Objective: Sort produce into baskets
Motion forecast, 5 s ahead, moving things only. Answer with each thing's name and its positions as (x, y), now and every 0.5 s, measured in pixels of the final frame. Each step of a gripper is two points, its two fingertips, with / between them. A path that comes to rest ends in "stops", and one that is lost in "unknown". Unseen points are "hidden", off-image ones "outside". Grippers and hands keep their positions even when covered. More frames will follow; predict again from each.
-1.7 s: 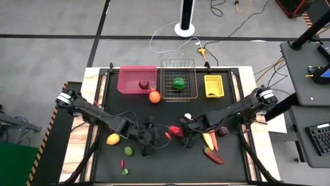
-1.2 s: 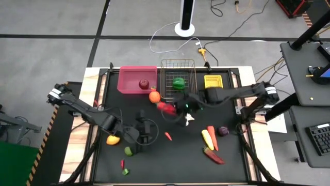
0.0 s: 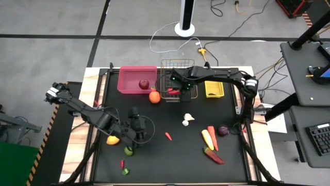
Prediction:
left gripper: (141, 122)/(139, 139) (141, 122)/(139, 139) (140, 125)/(136, 141) (138, 134)/(130, 148) (137, 140)/(128, 153) (137, 144)/(126, 158) (135, 146)/(125, 157) (133, 148)/(126, 154) (133, 148)/(126, 154) (145, 138)/(141, 146) (148, 101)/(147, 109)
right gripper: (177, 88)/(177, 95) (178, 87)/(178, 97) (179, 79)/(180, 91) (183, 79)/(185, 92) (185, 82)/(187, 95) (186, 86)/(188, 99) (186, 86)/(188, 99) (186, 86)/(187, 99) (185, 87)/(186, 100) (186, 87)/(188, 100) (191, 87)/(193, 100)

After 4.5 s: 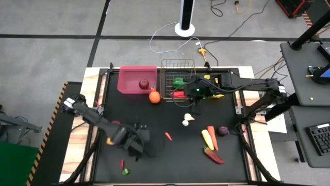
left gripper: (145, 138)/(141, 146) (148, 101)/(147, 109) (141, 76)/(142, 84) (132, 78)/(136, 85) (131, 79)/(135, 86) (130, 80)/(135, 87) (128, 79)/(137, 88) (131, 78)/(139, 89) (136, 76)/(142, 89) (140, 82)/(143, 97) (143, 99)/(144, 115)
right gripper: (186, 87)/(188, 100) (191, 87)/(193, 100) (190, 88)/(192, 101) (190, 88)/(192, 101) (190, 88)/(192, 101) (190, 88)/(192, 101) (190, 88)/(192, 101) (190, 89)/(192, 102) (190, 90)/(191, 103) (191, 95)/(191, 108) (191, 105)/(191, 118)

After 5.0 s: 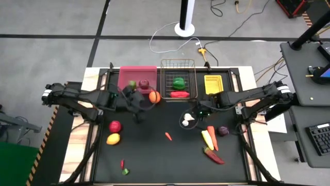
white garlic bulb: (189, 117) (189, 117) (189, 117) (189, 117) (188, 117) (188, 116) (187, 113) (182, 100) (175, 79) (172, 71) (172, 73)
left gripper: (143, 99)/(144, 115) (145, 102)/(145, 119) (147, 106)/(146, 123) (148, 110)/(146, 127) (148, 110)/(146, 127) (148, 110)/(146, 127) (148, 110)/(146, 127) (145, 111)/(144, 128) (139, 113)/(139, 130) (137, 114)/(137, 131) (136, 114)/(137, 131)
right gripper: (191, 105)/(191, 118) (190, 107)/(190, 120) (190, 109)/(190, 121) (189, 111)/(189, 123) (189, 113)/(188, 121) (189, 113)/(188, 119) (188, 110)/(188, 117) (183, 96)/(183, 103) (175, 76)/(176, 83) (172, 68)/(173, 75) (172, 70)/(172, 76)

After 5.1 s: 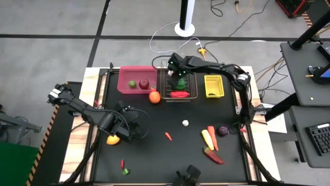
white garlic bulb: (172, 73) (170, 83) stops
small orange carrot: (168, 136) (168, 136) (168, 136) (168, 136) (168, 136) (168, 136) (168, 136) (168, 136) (169, 137) (174, 135) (177, 132)
left gripper: (136, 114)/(137, 131) (136, 114)/(137, 131) (138, 115)/(139, 132) (143, 118)/(143, 135) (148, 123)/(147, 140) (159, 128)/(157, 144) (169, 129)/(166, 144) (170, 132)/(166, 141) (169, 135)/(167, 138) (173, 132)/(171, 136) (176, 130)/(175, 133)
right gripper: (172, 70)/(172, 76) (171, 68)/(173, 80) (174, 67)/(176, 79) (189, 84)/(189, 98) (199, 98)/(199, 111) (203, 104)/(202, 117) (203, 104)/(202, 117) (203, 104)/(202, 117) (202, 106)/(201, 119) (197, 112)/(197, 126) (193, 117)/(194, 131)

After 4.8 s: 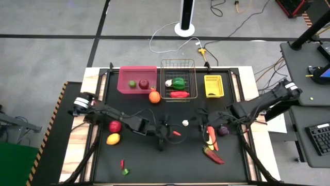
small orange carrot: (176, 133) (179, 131) (181, 129) (183, 127) (184, 127) (184, 126) hidden hidden hidden hidden hidden
left gripper: (175, 131)/(174, 134) (178, 129)/(177, 132) (180, 127)/(180, 130) (182, 125)/(181, 129) (182, 124)/(182, 129) (181, 123)/(181, 129) (174, 123)/(175, 130) (169, 122)/(170, 131) stops
right gripper: (194, 116)/(195, 130) (191, 118)/(192, 131) (187, 120)/(189, 132) (186, 122)/(187, 131) (186, 123)/(187, 129) (187, 120)/(187, 123) (193, 99)/(194, 103) (200, 82)/(201, 86) (209, 81)/(210, 84) (211, 83)/(213, 87) (214, 85)/(215, 89)

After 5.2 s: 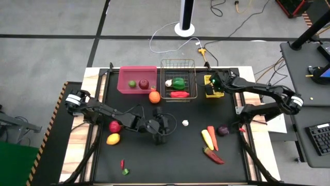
left gripper: (169, 122)/(170, 131) (162, 123)/(162, 134) (156, 123)/(153, 137) (149, 124)/(145, 141) (134, 136)/(125, 150) (126, 135)/(117, 149) (123, 134)/(113, 147) (120, 134)/(111, 146) (119, 135)/(110, 145) stops
right gripper: (214, 86)/(216, 90) (211, 85)/(211, 91) (207, 83)/(207, 91) (203, 82)/(203, 92) (203, 82)/(203, 92) (200, 95)/(200, 109) (193, 111)/(191, 123) (188, 120)/(185, 131) stops

